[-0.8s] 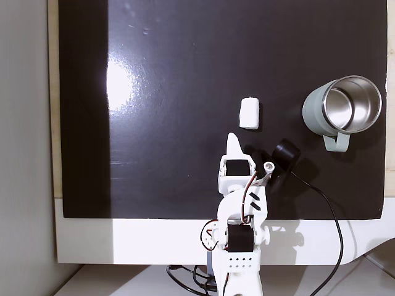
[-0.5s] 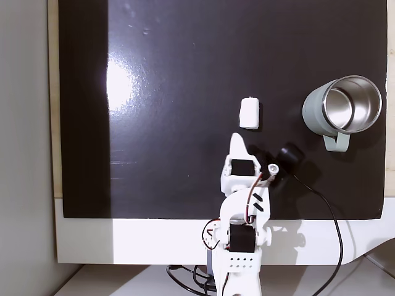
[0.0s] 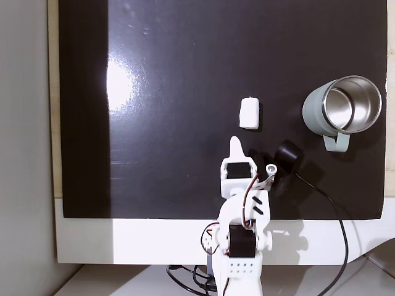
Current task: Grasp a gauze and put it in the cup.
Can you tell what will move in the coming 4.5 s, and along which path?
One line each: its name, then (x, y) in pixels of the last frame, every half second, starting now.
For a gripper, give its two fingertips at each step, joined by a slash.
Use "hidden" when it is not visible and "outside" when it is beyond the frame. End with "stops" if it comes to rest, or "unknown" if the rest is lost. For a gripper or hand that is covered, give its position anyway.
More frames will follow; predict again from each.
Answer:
gripper: (233, 133)/(233, 133) (239, 127)/(240, 127) (254, 123)/(275, 103) (265, 120)/(280, 94) (263, 118)/(276, 95) (251, 121)/(262, 102) (245, 122)/(247, 119) (250, 116)/(253, 112) (284, 104)/(288, 100) (353, 111)/(358, 109)

